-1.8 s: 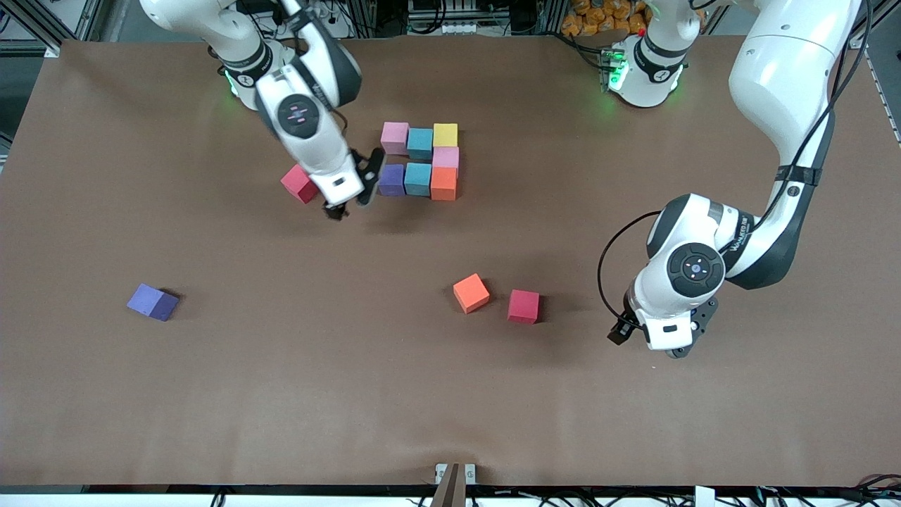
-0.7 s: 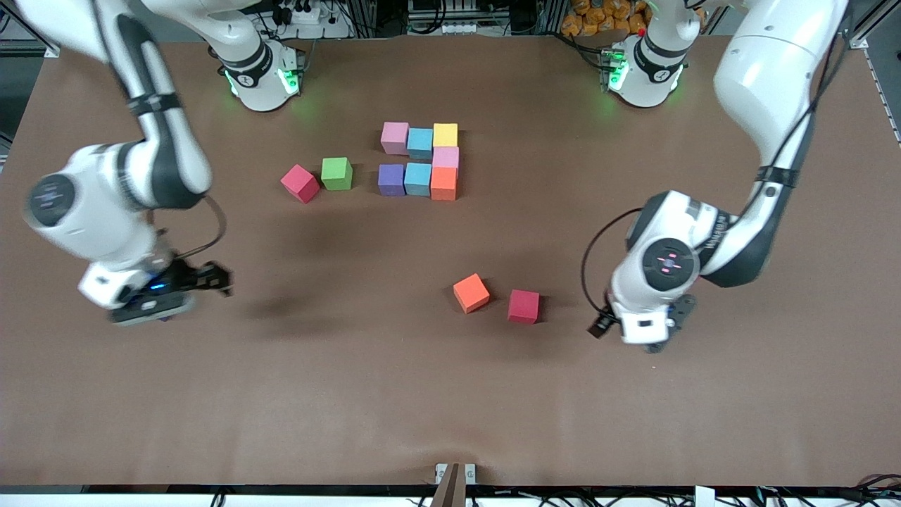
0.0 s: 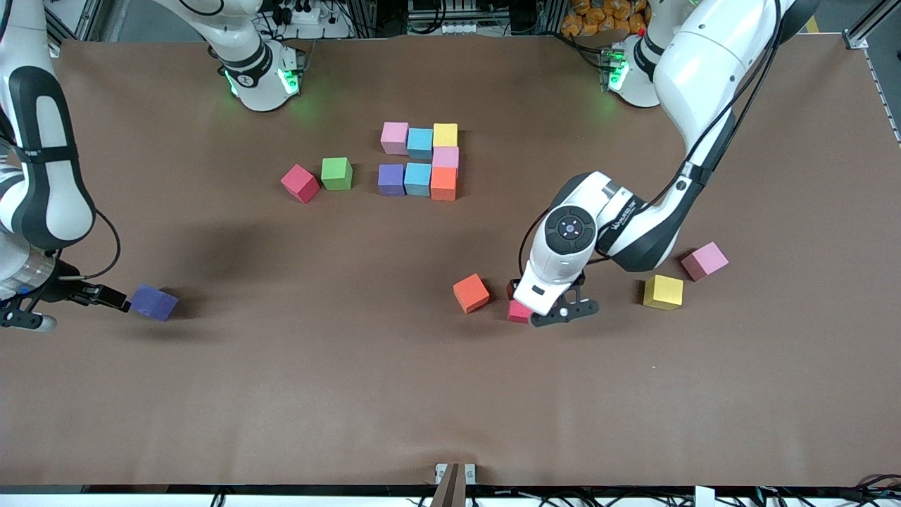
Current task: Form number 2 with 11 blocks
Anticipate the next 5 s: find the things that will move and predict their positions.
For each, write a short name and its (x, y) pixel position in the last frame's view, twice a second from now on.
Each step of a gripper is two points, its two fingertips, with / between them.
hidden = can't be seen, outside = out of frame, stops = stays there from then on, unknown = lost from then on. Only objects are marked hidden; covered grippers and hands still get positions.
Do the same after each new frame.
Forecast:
red block: (524, 307) (524, 307) (524, 307) (524, 307) (524, 307) (524, 307) (523, 305) (520, 300) (517, 295) (487, 270) (455, 246)
robot's left gripper: (521, 298)/(560, 289) (507, 298)/(547, 299) (501, 299)/(539, 303) (501, 301)/(539, 306) (503, 304)/(541, 309) (501, 306)/(538, 311) (507, 308)/(530, 311) (506, 311)/(530, 313) (501, 298)/(525, 298) (467, 272)/(491, 270) (440, 249)/(464, 247)
robot's right gripper: (89, 302)/(125, 308) (106, 306)/(135, 322) (119, 307)/(147, 324) (129, 299)/(157, 315) (128, 296)/(156, 312) (128, 295)/(155, 311) (128, 295)/(156, 310) (136, 291)/(164, 304) (141, 294)/(163, 303) (140, 296)/(159, 302) (123, 299)/(144, 303)

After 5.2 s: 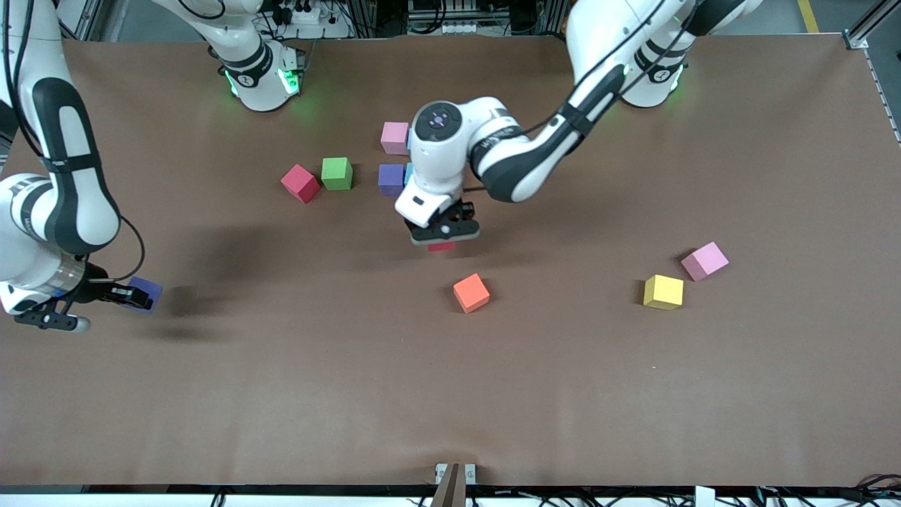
red block: (441, 237) (420, 220) (405, 215) (401, 212) (396, 209) (393, 207) stops
purple block: (141, 294) (161, 299) (183, 299) (186, 298) (189, 296) (195, 295) (207, 295) (219, 294) (236, 288) (280, 272) (337, 258)
robot's left gripper: (427, 237)/(451, 234) (404, 219)/(426, 215) (392, 214)/(413, 212) (386, 211)/(407, 210) (383, 208)/(404, 208) (380, 206)/(401, 205) (378, 205)/(403, 205) (372, 208)/(407, 207) (368, 213)/(405, 212) (437, 290)/(475, 278) (459, 304)/(495, 288)
robot's right gripper: (126, 301)/(147, 305) (146, 309)/(169, 310) (170, 308)/(193, 306) (180, 308)/(204, 304) (178, 306)/(202, 303) (178, 305)/(202, 301) (188, 304)/(212, 300) (203, 303)/(228, 299) (226, 299)/(249, 296) (269, 281)/(292, 279) (332, 266)/(352, 265)

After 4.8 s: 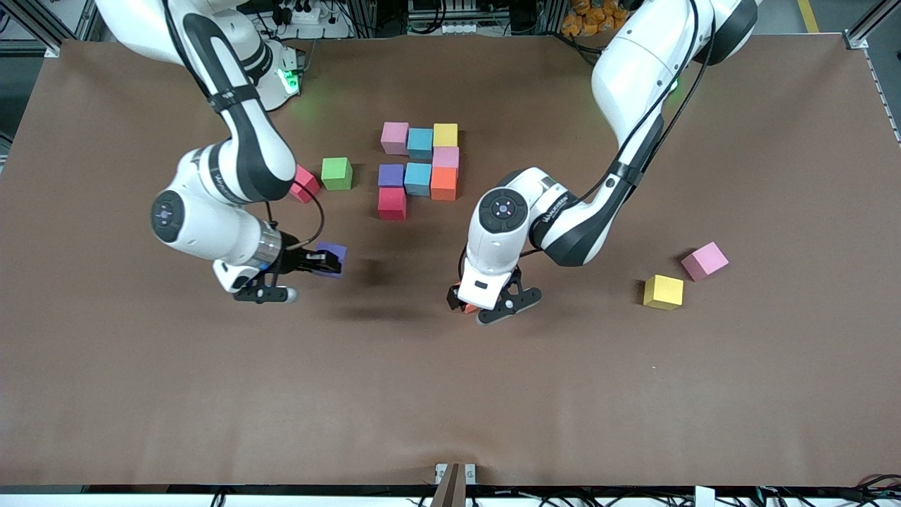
purple block: (327, 261) (355, 255) (384, 245) (396, 234) (404, 224) (402, 223) (394, 227) stops
robot's left gripper: (462, 307)/(498, 291) (459, 303)/(493, 285) (461, 303)/(494, 285) (460, 306)/(492, 288) (457, 304)/(489, 286) (459, 298)/(480, 287) (462, 301)/(483, 290) (464, 303)/(484, 292) (464, 302)/(484, 291) (465, 302)/(485, 290) (468, 302)/(481, 283)
robot's right gripper: (319, 269)/(339, 268) (347, 263)/(367, 261) (376, 258)/(396, 250) (388, 243)/(407, 236) (398, 232)/(416, 225) (396, 232)/(414, 225) (386, 236)/(405, 229) (384, 235)/(406, 227) (378, 236)/(408, 224) (374, 235)/(404, 222) (322, 230)/(352, 220)

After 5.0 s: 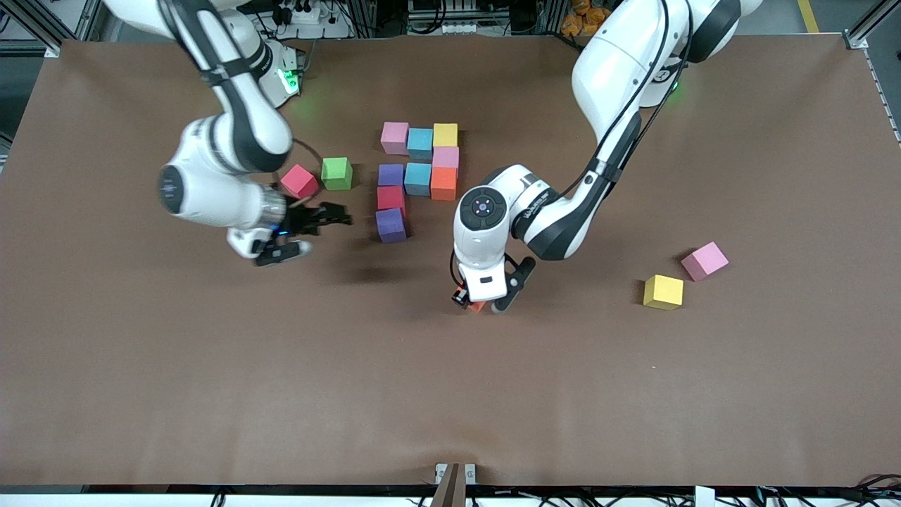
orange block: (474, 294) (452, 269) (440, 251) (429, 234) (424, 229) (418, 228) stops
robot's left gripper: (468, 302)/(481, 282) (451, 278)/(454, 256) (437, 255)/(436, 233) (429, 241)/(428, 221) (426, 237)/(426, 217) (417, 236)/(417, 215) (415, 236)/(415, 216) (413, 236)/(415, 215) (410, 240)/(415, 209) (409, 235)/(418, 204) (411, 231)/(421, 200)
robot's right gripper: (318, 231)/(349, 221) (235, 258)/(271, 251) (148, 302)/(194, 297) (71, 305)/(126, 303) (24, 276)/(79, 282) (12, 271)/(68, 279) (13, 249)/(70, 258) (37, 235)/(92, 245) (55, 232)/(111, 240) (50, 223)/(107, 231) (42, 221)/(100, 228)

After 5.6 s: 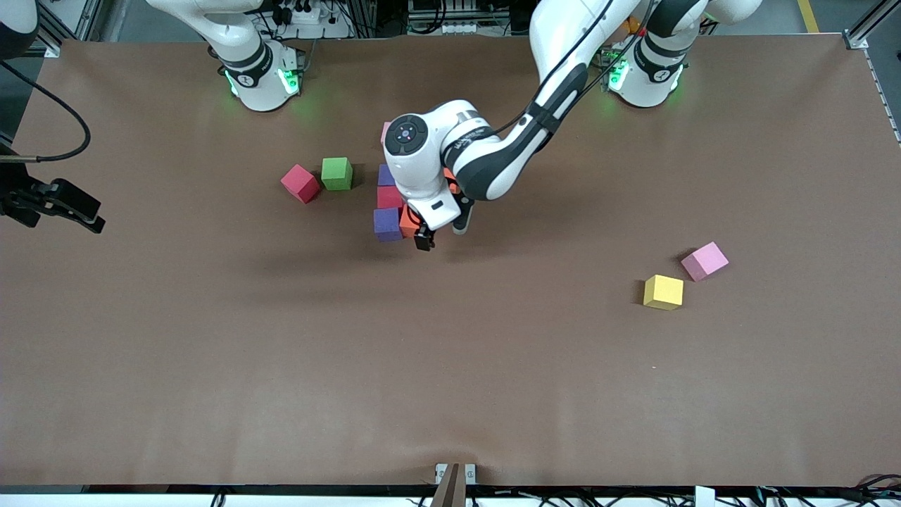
yellow block: (663, 292) (663, 292) (663, 292) hidden (663, 292) (663, 292) (663, 292) (663, 292) (644, 287) (583, 266) (510, 235)
robot's left gripper: (430, 245)/(439, 210) (463, 274)/(470, 237) (532, 314)/(531, 274) (619, 328)/(614, 288) (653, 310)/(652, 272) (659, 306)/(660, 269) (667, 309)/(667, 272) (661, 307)/(661, 277) (655, 305)/(654, 283) (578, 273)/(579, 252) (505, 241)/(507, 221)
robot's right gripper: (40, 222)/(100, 227) (36, 222)/(96, 227) (22, 225)/(82, 232) (11, 227)/(73, 233) (17, 226)/(78, 232) (45, 231)/(107, 233) (59, 232)/(116, 233) (39, 235)/(98, 233) (40, 226)/(99, 224) stops

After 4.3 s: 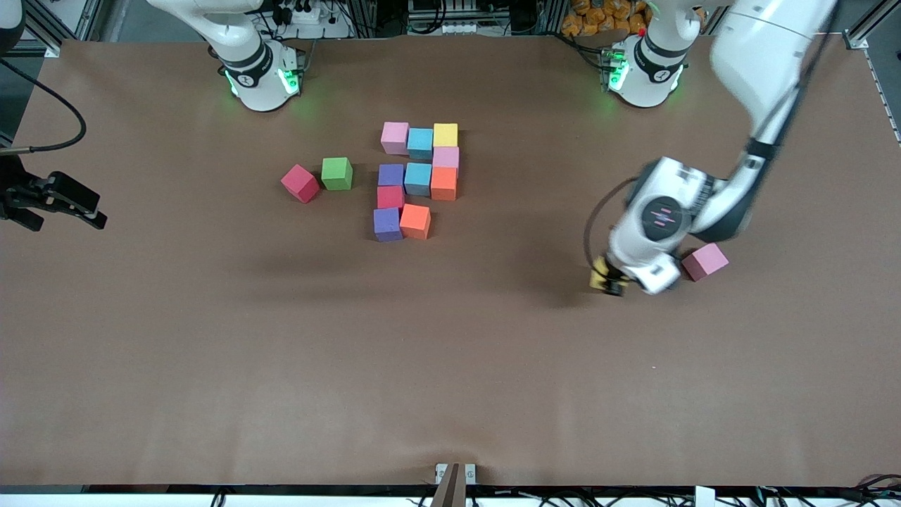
yellow block: (608, 276) (535, 246) (475, 225) (453, 229) (443, 226) stops
robot's left gripper: (609, 286)/(610, 265) (530, 252)/(531, 231) (470, 229)/(473, 209) (448, 236)/(449, 216) (440, 233)/(438, 214) (437, 230)/(436, 211) (442, 239)/(440, 220) (436, 232)/(437, 213) stops

